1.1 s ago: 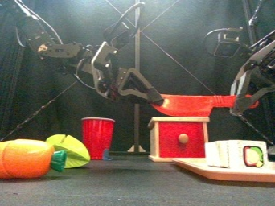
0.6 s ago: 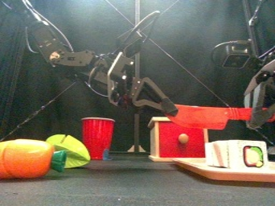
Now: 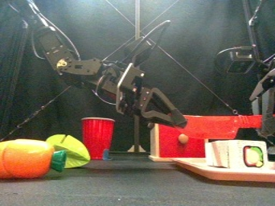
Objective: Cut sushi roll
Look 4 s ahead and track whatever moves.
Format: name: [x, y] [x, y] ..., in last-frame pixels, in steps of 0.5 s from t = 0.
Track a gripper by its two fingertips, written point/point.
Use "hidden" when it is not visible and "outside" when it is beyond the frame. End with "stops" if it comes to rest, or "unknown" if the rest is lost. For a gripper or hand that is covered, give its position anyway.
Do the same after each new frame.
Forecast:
red toy knife: [226, 126] [227, 128] [228, 131] [228, 137] [228, 145] [227, 154] [225, 152] [223, 150] [222, 149]
left gripper: [186, 125]/[183, 124] [186, 127]/[183, 127] [187, 130]/[184, 130] [187, 137]/[184, 136] [187, 145]/[184, 144] [186, 154]/[183, 153] [184, 153]/[181, 152] [182, 152]/[179, 151] [181, 151]/[178, 151]
right gripper: [266, 138]/[262, 136] [267, 140]/[263, 138] [268, 142]/[264, 140] [268, 146]/[264, 144] [267, 152]/[263, 150] [266, 158]/[262, 156] [263, 156]/[259, 154] [260, 154]/[256, 152] [257, 152]/[253, 150]

